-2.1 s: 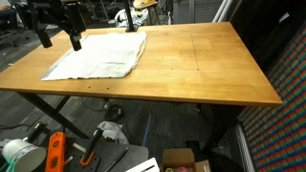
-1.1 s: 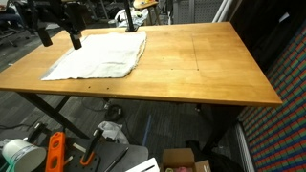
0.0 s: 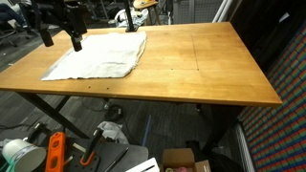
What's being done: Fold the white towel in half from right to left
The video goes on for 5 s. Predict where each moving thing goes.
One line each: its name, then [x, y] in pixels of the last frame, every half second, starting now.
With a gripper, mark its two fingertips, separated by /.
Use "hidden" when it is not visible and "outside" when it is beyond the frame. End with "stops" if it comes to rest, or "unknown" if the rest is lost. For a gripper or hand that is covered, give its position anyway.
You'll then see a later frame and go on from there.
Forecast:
gripper: [80, 50]/[53, 47] [95, 49]/[72, 41] [118, 56]/[97, 47] [127, 63]/[107, 53] [132, 68]/[113, 59] [135, 72]/[116, 63] [132, 74]/[113, 65] [126, 73]/[111, 64] [122, 71]/[118, 69] [125, 72]/[122, 70] [122, 69]/[119, 68]

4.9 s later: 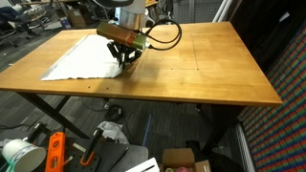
white towel: [99, 55] [97, 56] [95, 56] [95, 55] [93, 55] [92, 54] [90, 54] [89, 54] [88, 54] stops
gripper: [124, 69]/[121, 68] [113, 73]/[110, 73] [109, 74]/[107, 73] [110, 67]/[107, 66] [103, 65]/[100, 64] [95, 62]/[91, 61] [87, 59]/[84, 59] [80, 57]/[77, 57] [73, 59]/[70, 59] [66, 57]/[63, 58] [61, 57]/[58, 58]

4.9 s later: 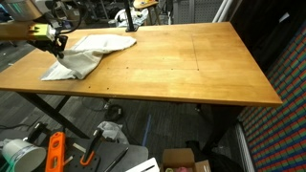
gripper: [62, 57]/[59, 57] [56, 59]/[53, 59] [53, 61]/[50, 62] [49, 65]/[43, 66] [51, 62]/[31, 64] [71, 60]/[48, 60] [82, 73]/[60, 73] [90, 80]/[69, 78] [95, 75]/[75, 72] [89, 56]/[65, 54] [81, 28]/[58, 23]

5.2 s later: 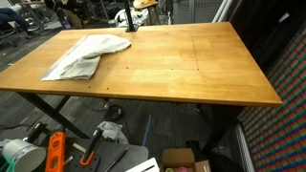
gripper: [85, 28]/[64, 22] [86, 28]/[66, 23] [99, 18]/[82, 19] [109, 25]/[93, 24] [122, 36]/[107, 35] [127, 42]/[113, 40] [130, 43]/[115, 41] [131, 45]/[117, 43] [128, 46]/[121, 45] [123, 44]/[121, 44] [114, 32]/[111, 31]

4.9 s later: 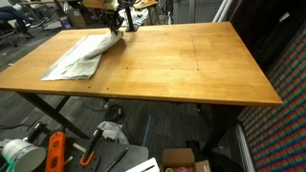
gripper: [117, 36]/[114, 35] [102, 26]/[99, 26] [86, 30]/[84, 30] [79, 34]/[76, 34] [79, 34]/[77, 33] [80, 31]/[78, 31] [74, 30]/[72, 29] [70, 25]/[60, 22] [63, 35]/[45, 30] [61, 61]/[40, 59] [67, 66]/[47, 66]

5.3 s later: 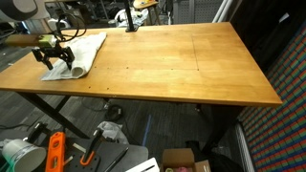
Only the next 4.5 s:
gripper: [71, 69]/[52, 69] [69, 71]/[61, 72] [67, 71]/[65, 71] [68, 71]/[66, 71] [68, 69]/[66, 69] [75, 65]/[68, 66] [79, 64]/[78, 64] [78, 64]/[76, 64] [68, 58]/[67, 59] [53, 55]/[52, 54]

